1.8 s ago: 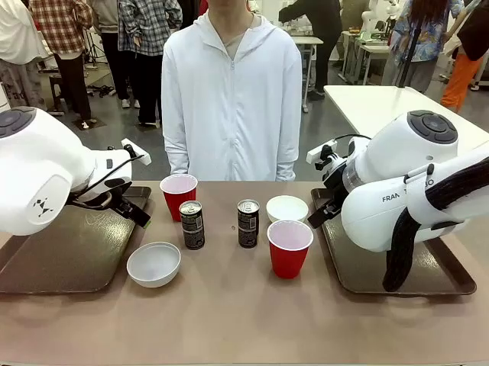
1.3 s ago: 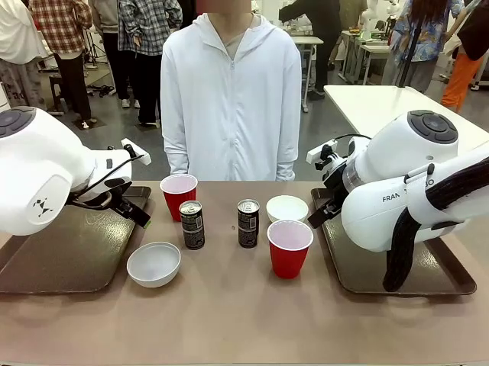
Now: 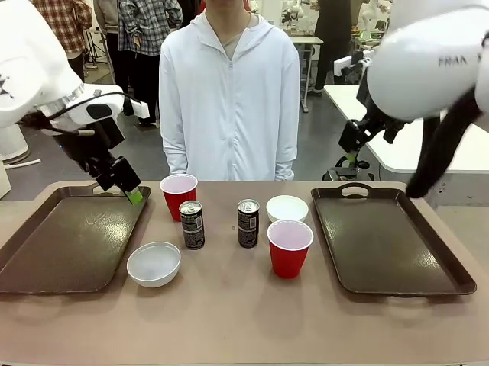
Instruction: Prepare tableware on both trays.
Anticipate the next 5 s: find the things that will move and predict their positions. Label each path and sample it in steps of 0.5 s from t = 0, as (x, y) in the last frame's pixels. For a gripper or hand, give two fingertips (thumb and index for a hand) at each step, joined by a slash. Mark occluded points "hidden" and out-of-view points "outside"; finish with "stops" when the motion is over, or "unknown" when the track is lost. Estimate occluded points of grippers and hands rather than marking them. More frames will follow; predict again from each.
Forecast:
black drink can: (248, 223) (248, 223) (248, 223) (248, 223) (248, 223) (248, 223) (248, 223) (248, 223) (248, 223) (247, 219) (239, 200)
hand on the right: outside outside outside outside outside outside outside outside (246, 178)/(253, 185) (232, 205)/(250, 218) (228, 191)/(242, 205)
robot's left gripper: (137, 201)/(111, 188) (134, 205)/(108, 192) (100, 227)/(73, 214) (61, 203)/(39, 209) (15, 181)/(8, 199) (6, 183)/(5, 205) (15, 184)/(11, 205) (7, 184)/(4, 206) stops
robot's right gripper: (385, 142)/(349, 158) (385, 154)/(349, 170) (415, 234)/(377, 247) (453, 219)/(421, 216) (485, 233)/(469, 219) outside/(483, 224) stops

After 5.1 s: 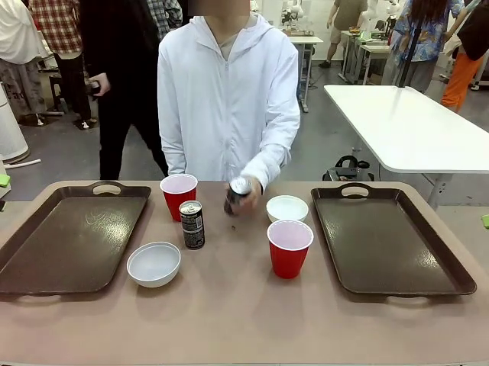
black drink can: (237, 196) (219, 93) (223, 93) (321, 146) (372, 178) (389, 192) stops
white bowl: (154, 265) (154, 265) (154, 265) (154, 265) (154, 265) (154, 265) (154, 265) (154, 266) (154, 272) (127, 249) (93, 223)
hand on the right: (228, 188)/(240, 203) (213, 91)/(209, 96) (216, 91)/(215, 95) (309, 141)/(326, 143) (360, 175)/(383, 175) (377, 193)/(404, 191) outside outside outside outside outside
robot's left gripper: (7, 184)/(4, 206) (7, 184)/(4, 206) (33, 188)/(19, 201) (120, 212)/(92, 207) (146, 248)/(118, 234) (151, 264)/(124, 248) (147, 271)/(125, 259) (140, 270)/(136, 268) (140, 268)/(137, 267) (124, 264)/(123, 264) (72, 217)/(70, 217)

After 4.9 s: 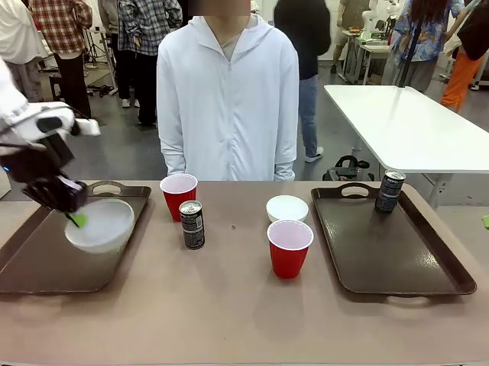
red plastic cup: (180, 197) (180, 197) (180, 197) (157, 192) (106, 182) (83, 192) (73, 196) stops
white bowl: (100, 226) (63, 211) (41, 203) (48, 214) (61, 237) (61, 241) stops
hand on the left: outside outside (193, 177)/(170, 183) (175, 188)/(140, 197) (128, 180)/(90, 186) (105, 192)/(70, 196) (89, 172)/(74, 173) outside outside outside outside
robot's left gripper: (84, 226)/(82, 225) (31, 205)/(29, 205) (21, 205)/(20, 206) (26, 215)/(24, 215) (43, 236)/(42, 236) (52, 243)/(24, 241) (42, 236)/(14, 234) (22, 230)/outside (11, 213)/outside stops

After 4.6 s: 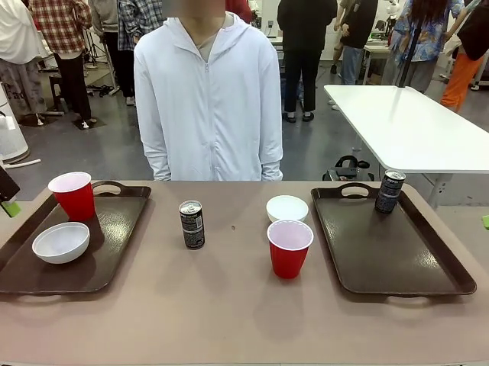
red plastic cup: (290, 249) (290, 249) (290, 249) (289, 248) (288, 248) (283, 234) (246, 137) (253, 104) (304, 147) (354, 190) (366, 200)
hand on the right: outside outside outside outside (276, 226)/(310, 247) (272, 216)/(305, 236) (235, 133)/(248, 149) (241, 106)/(249, 119) (288, 146)/(309, 157) (334, 186)/(369, 194) outside
robot's left gripper: (13, 214)/outside (8, 206)/outside outside outside stops
robot's right gripper: outside/(484, 225) outside/(484, 225) (474, 233)/(450, 217) (421, 201)/(385, 190) (403, 196)/(366, 188) (482, 229)/(443, 222) outside/(459, 222) outside/(460, 221) (484, 230)/(442, 226) (473, 236)/(429, 237) outside/(473, 239)

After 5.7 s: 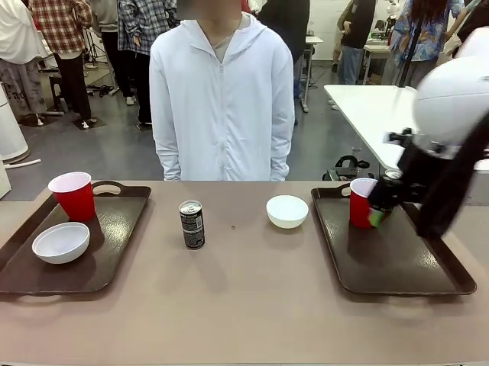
black drink can: (193, 225) (193, 225) (193, 225) (193, 225) (193, 225) (193, 225) (193, 225) (196, 172) (209, 88) (204, 92) (161, 143)
white bowl: (287, 211) (287, 211) (287, 211) (287, 211) (287, 211) (287, 211) (287, 211) (287, 211) (287, 211) (284, 210) (313, 213)
hand on the left: outside outside outside outside outside outside (207, 217)/(187, 227) (202, 162)/(191, 185) (215, 85)/(222, 94) (215, 91)/(214, 97) (172, 140)/(163, 147)
robot's right gripper: (417, 227)/(376, 224) (364, 215)/(326, 213) (367, 212)/(329, 210) (340, 195)/(304, 193) (324, 181)/(293, 177) (325, 184)/(293, 180) (315, 200)/(285, 198) (310, 208)/(290, 207) (303, 210)/(299, 209) (302, 208)/(301, 208) (308, 192)/(307, 192)

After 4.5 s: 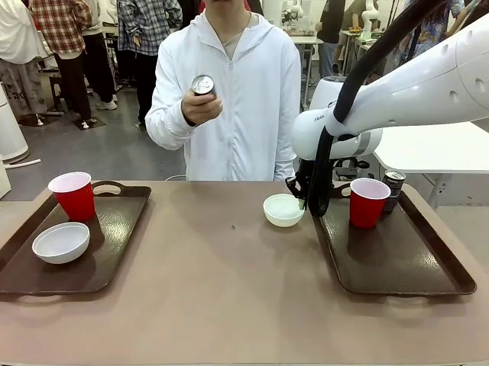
black drink can: (204, 92) (161, 143) (119, 193) (110, 202) stops
white bowl: (284, 210) (313, 213) (343, 217) (376, 220) (379, 218) (378, 236) (376, 245) stops
hand on the left: (215, 91)/(214, 97) (172, 140)/(163, 147) (129, 189)/(111, 197) (129, 176)/(105, 172) outside outside outside outside outside outside outside
robot's right gripper: (302, 208)/(301, 208) (308, 192)/(307, 192) (355, 207)/(354, 207) (405, 217)/(404, 217) (403, 216)/(401, 216) (398, 232)/(397, 232) (398, 243)/(394, 243) (410, 230)/(388, 231) (428, 209)/(393, 214) (442, 215)/(398, 220) (441, 215)/(397, 220)

